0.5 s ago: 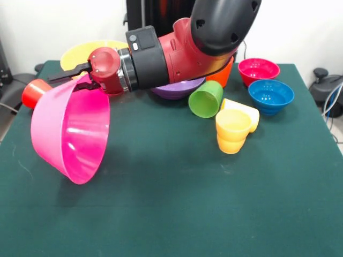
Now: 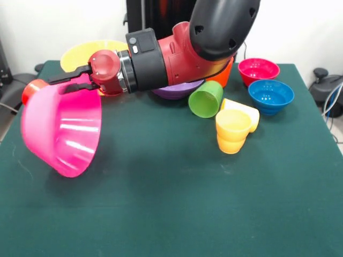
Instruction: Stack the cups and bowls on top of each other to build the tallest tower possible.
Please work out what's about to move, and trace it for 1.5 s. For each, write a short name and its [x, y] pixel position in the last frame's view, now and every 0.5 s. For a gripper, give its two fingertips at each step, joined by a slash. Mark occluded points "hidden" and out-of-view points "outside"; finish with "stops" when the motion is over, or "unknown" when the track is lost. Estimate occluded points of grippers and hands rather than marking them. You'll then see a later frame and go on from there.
large pink bowl: [62, 125] [0, 117] hidden hidden
red plastic cup: [41, 96] [61, 92] [56, 92] [50, 94]
gripper: [59, 89]/[53, 81] [60, 85]/[54, 78] [66, 92]/[61, 86] [71, 119]/[68, 115]

